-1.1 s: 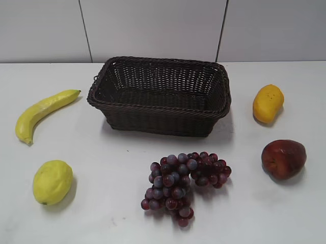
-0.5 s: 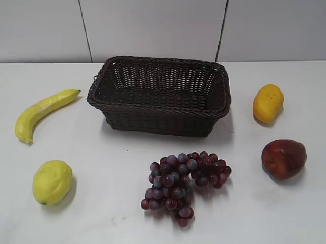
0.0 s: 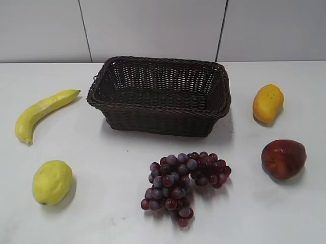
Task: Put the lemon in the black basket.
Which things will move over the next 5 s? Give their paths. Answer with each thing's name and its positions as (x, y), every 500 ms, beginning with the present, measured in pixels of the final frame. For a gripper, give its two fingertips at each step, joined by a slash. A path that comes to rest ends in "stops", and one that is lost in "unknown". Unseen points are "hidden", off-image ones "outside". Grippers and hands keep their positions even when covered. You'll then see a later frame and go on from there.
yellow lemon: (52, 182) (52, 182) (52, 182) (48, 189) (44, 195) (48, 155) (58, 84) (104, 50) (151, 71) (159, 94) (166, 100)
robot's left gripper: outside outside outside/(2, 179) (33, 169)/(56, 176) (44, 178)/(67, 184) (45, 195)/(67, 202) (59, 99)/(81, 105) (106, 39)/(127, 47) (159, 66)/(177, 76) (161, 88)/(178, 99) (157, 76)/(176, 89)

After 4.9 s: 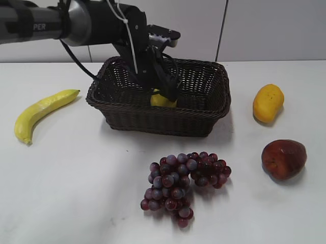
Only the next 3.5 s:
robot's left gripper: (159, 86)/(179, 98) (120, 51)/(139, 65) (25, 60)/(50, 66) outside outside outside outside outside

